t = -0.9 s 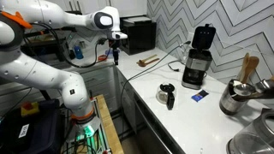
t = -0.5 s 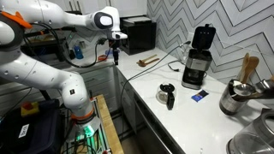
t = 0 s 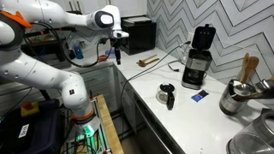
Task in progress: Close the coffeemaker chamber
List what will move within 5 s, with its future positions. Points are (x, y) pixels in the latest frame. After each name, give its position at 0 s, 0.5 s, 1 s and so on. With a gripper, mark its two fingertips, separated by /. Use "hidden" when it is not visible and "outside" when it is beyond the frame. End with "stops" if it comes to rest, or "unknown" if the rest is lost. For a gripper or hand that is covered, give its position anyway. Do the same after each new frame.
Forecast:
gripper: (120, 65)/(118, 62) (145, 54)/(140, 55) (168, 45)/(161, 47) (170, 44)/(163, 47) (174, 43)/(167, 45) (182, 38)/(176, 41) (190, 34)/(183, 37) (197, 29)/(191, 32) (201, 28)/(196, 30) (199, 25)/(197, 28) (195, 26)/(195, 28)

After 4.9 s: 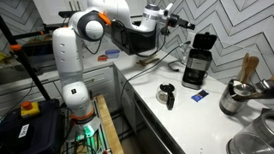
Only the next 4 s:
black coffeemaker lid: (204, 41) (204, 41) (204, 41) (204, 42) (204, 43) (204, 43) (204, 44) (200, 54) (200, 54)
gripper: (195, 26)/(195, 28) (194, 29)/(195, 28) (196, 34)/(199, 30) (195, 40)/(198, 34) (191, 45)/(195, 38) (189, 46)/(194, 39) (189, 47)/(194, 40) (188, 48)/(193, 41) (182, 46)/(187, 40)

